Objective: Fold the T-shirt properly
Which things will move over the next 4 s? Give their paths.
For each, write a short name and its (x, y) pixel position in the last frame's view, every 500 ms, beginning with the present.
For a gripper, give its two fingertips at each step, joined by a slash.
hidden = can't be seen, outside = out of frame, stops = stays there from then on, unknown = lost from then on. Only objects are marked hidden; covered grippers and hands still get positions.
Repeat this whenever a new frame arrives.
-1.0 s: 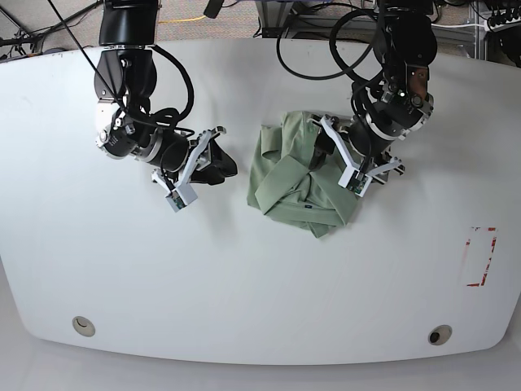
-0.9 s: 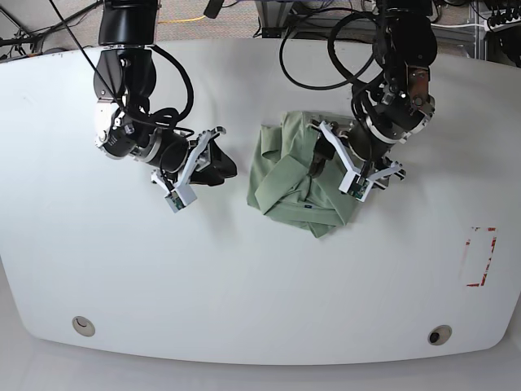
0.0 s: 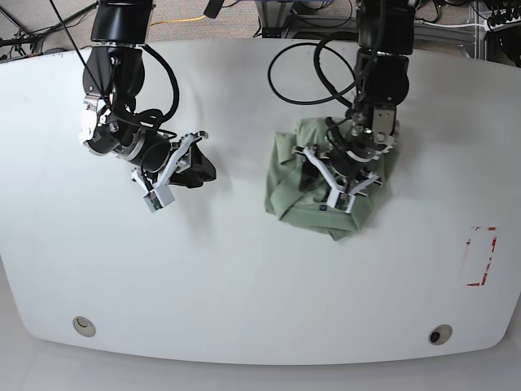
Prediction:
green T-shirt: (329, 177) (447, 171) (503, 147) stops
robot's left gripper: (330, 197)/(306, 190) (450, 188)/(428, 182) (517, 170)/(497, 163) (503, 224)/(480, 212) (428, 227)/(401, 220) (398, 124)/(368, 117) (389, 16)/(361, 9) outside outside
robot's right gripper: (216, 180)/(205, 185) (210, 181)/(200, 186) (210, 181)/(200, 186) (195, 184)/(183, 190) (164, 191)/(151, 195) (155, 113)/(142, 116) (164, 20)/(152, 22) outside outside

